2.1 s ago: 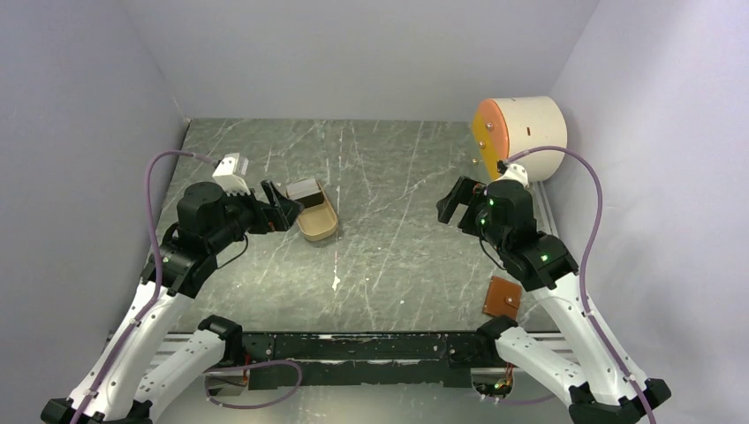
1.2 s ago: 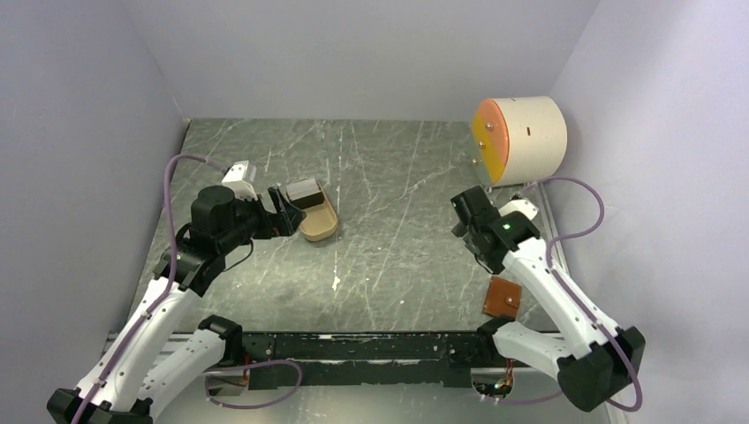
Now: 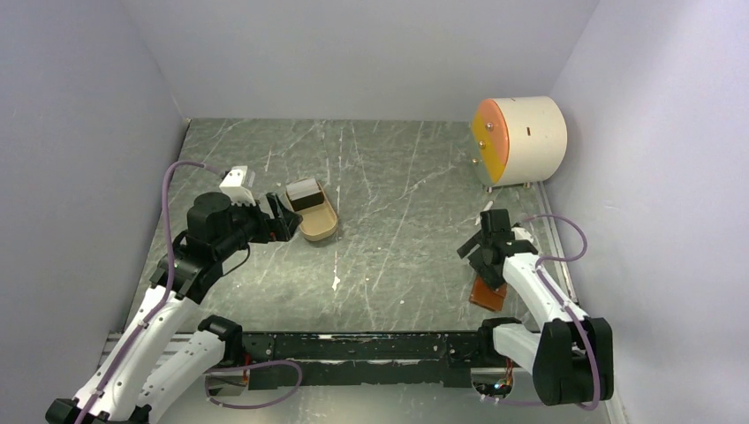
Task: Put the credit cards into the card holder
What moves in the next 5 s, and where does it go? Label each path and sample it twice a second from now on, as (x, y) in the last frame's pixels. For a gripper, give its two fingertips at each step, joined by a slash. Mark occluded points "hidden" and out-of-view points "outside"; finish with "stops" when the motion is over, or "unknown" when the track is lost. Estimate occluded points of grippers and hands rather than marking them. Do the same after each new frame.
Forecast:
brown leather card holder: (489, 292) (486, 289) (482, 286) (476, 282) (476, 282) (453, 279) (419, 275) (407, 277) stops
robot's right gripper: (464, 257)/(484, 280) (474, 247)/(493, 272) (464, 257)/(486, 277) (417, 253)/(441, 265) (467, 250)/(492, 273) (461, 261)/(487, 282) (408, 258)/(433, 270) (399, 259)/(415, 260) (407, 271)/(414, 271) (404, 270)/(413, 269) (410, 267)/(410, 267)

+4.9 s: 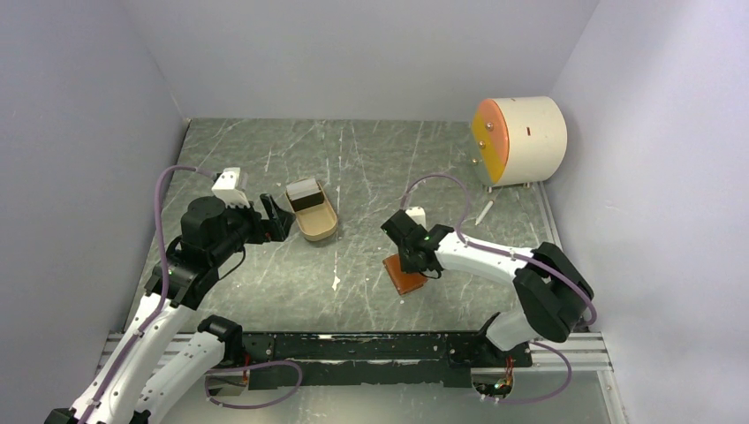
brown leather card holder: (405, 273) (388, 266) (365, 254) (352, 251) (343, 250) (346, 260) (352, 273) (356, 278) (358, 278) (360, 277) (365, 276)
robot's left gripper: (263, 214)/(294, 214) (285, 224)/(307, 223) (319, 235)/(334, 235) (330, 242)/(343, 241) (339, 243)/(340, 243) (337, 245)/(340, 246) (322, 255)/(338, 252) (317, 257)/(334, 253) (320, 264)/(335, 260) (327, 268)/(343, 263) (336, 276)/(353, 272)
robot's right gripper: (410, 267)/(410, 267) (392, 259)/(392, 259) (368, 250)/(368, 250) (360, 249)/(360, 249) (360, 245)/(360, 245) (373, 246)/(373, 246) (371, 274)/(371, 274) (362, 271)/(362, 271) (384, 276)/(384, 276) (401, 276)/(401, 276) (408, 278)/(408, 278)

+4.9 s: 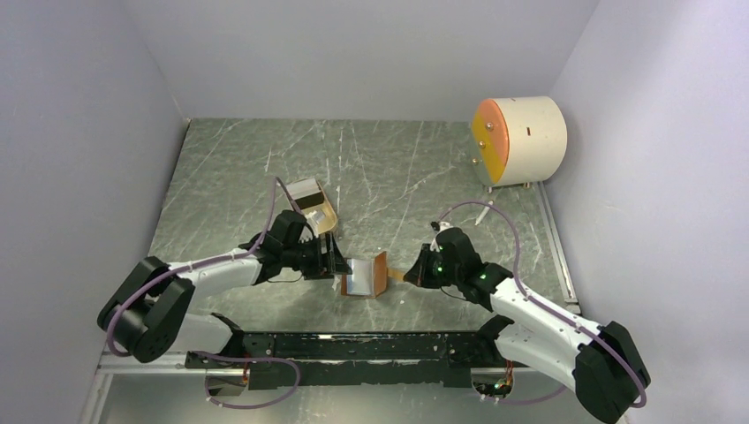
robot's left gripper: (335, 276)/(352, 271) (351, 274)/(358, 273) (355, 261)/(355, 261) (342, 270)/(342, 270) (343, 271)/(345, 271) (346, 268)/(349, 268) (344, 271)/(352, 270) (349, 269)/(349, 269) (345, 260)/(345, 260) (339, 273)/(342, 272) (340, 273)/(342, 272)
robot's right gripper: (406, 277)/(406, 277) (409, 278)/(409, 278) (404, 270)/(413, 271) (367, 271)/(377, 272) (359, 280)/(366, 281) (358, 282)/(365, 282) (359, 282)/(365, 282) (358, 277)/(371, 277) (350, 259)/(367, 260) (374, 274)/(384, 274) (372, 270)/(378, 270)

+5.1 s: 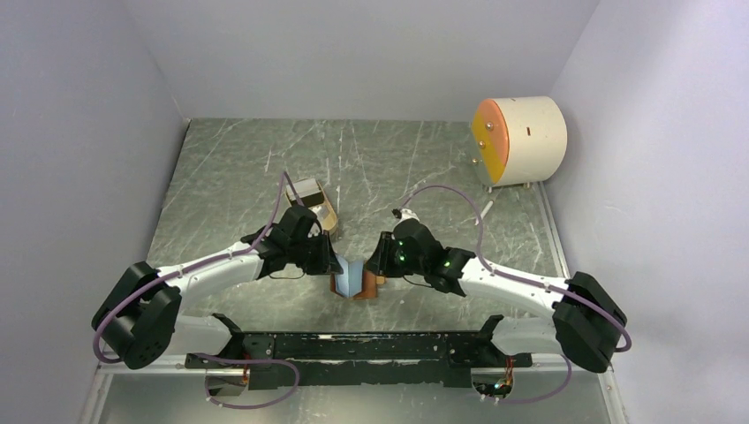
brown leather card holder: (353, 279) (355, 281) (355, 284) (350, 286) (345, 285) (337, 283) (334, 283) (332, 281) (325, 277) (318, 272) (315, 273)
robot's left gripper: (340, 271)/(343, 271) (341, 271)/(344, 271) (340, 271)/(346, 269) (336, 271)/(345, 268) (328, 273)/(335, 271) (314, 274)/(322, 271) (314, 275)/(324, 270) (318, 278)/(319, 278) (313, 260)/(313, 259) (302, 264)/(303, 264) (297, 265)/(298, 265)
robot's right gripper: (365, 266)/(370, 267) (346, 270)/(348, 271) (344, 275)/(346, 276) (340, 275)/(342, 275) (338, 276)/(340, 276) (331, 271)/(333, 271) (326, 276)/(327, 276) (332, 278)/(333, 278) (349, 280)/(353, 280) (335, 212)/(345, 211) (328, 204)/(337, 203)

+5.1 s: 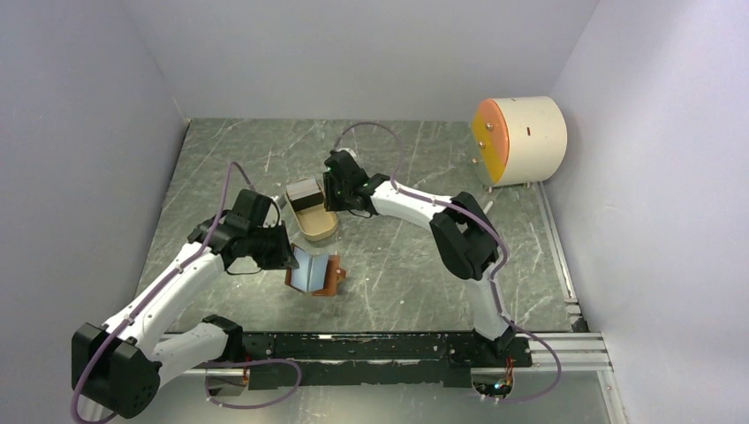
brown leather card holder: (314, 273) (312, 272) (311, 272) (311, 271) (317, 271) (326, 274) (334, 276) (333, 271) (330, 273) (334, 282) (339, 282)
tan oval tray with card stack: (312, 211) (312, 211) (314, 211) (323, 213) (338, 220) (352, 227) (365, 234) stops
robot's left gripper: (297, 265)/(297, 265) (296, 264)/(297, 264) (295, 264)/(295, 264) (294, 264)/(294, 264) (303, 263)/(303, 262) (312, 264)/(312, 264) (320, 268)/(321, 268) (317, 264)/(318, 264) (314, 265)/(315, 265) (317, 279)/(318, 279) (324, 275)/(325, 274)
robot's right gripper: (326, 206)/(335, 205) (329, 211)/(335, 211) (331, 212)/(334, 212) (339, 216)/(342, 216) (363, 229)/(365, 229) (382, 241)/(384, 241) (384, 244)/(390, 245) (385, 226)/(404, 225) (374, 227)/(386, 208) (365, 228)/(371, 204) (363, 225)/(368, 200)

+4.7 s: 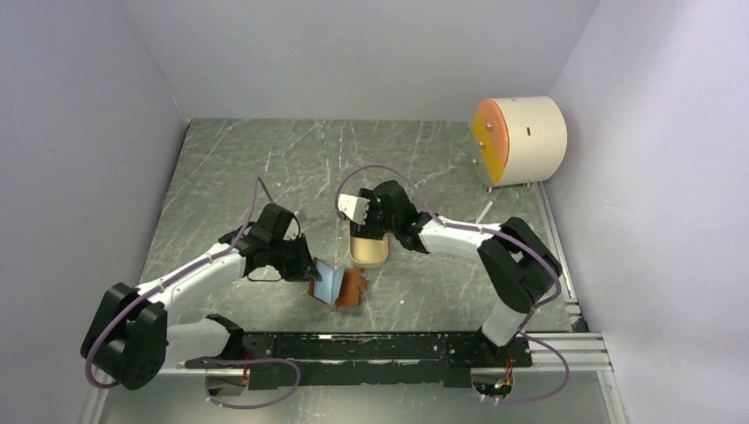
tan oval tray with card stack: (369, 235) (369, 232) (370, 229) (370, 228) (370, 228) (369, 228) (369, 228) (368, 221) (368, 215) stops
robot's right gripper: (364, 225)/(370, 201) (363, 224)/(367, 200) (364, 220)/(367, 201) (363, 217)/(365, 205) (365, 215)/(366, 209) (362, 222)/(364, 213) (361, 228)/(366, 204) (362, 212)/(366, 196) (363, 206)/(363, 205) (364, 208)/(364, 207) (364, 201)/(364, 201)

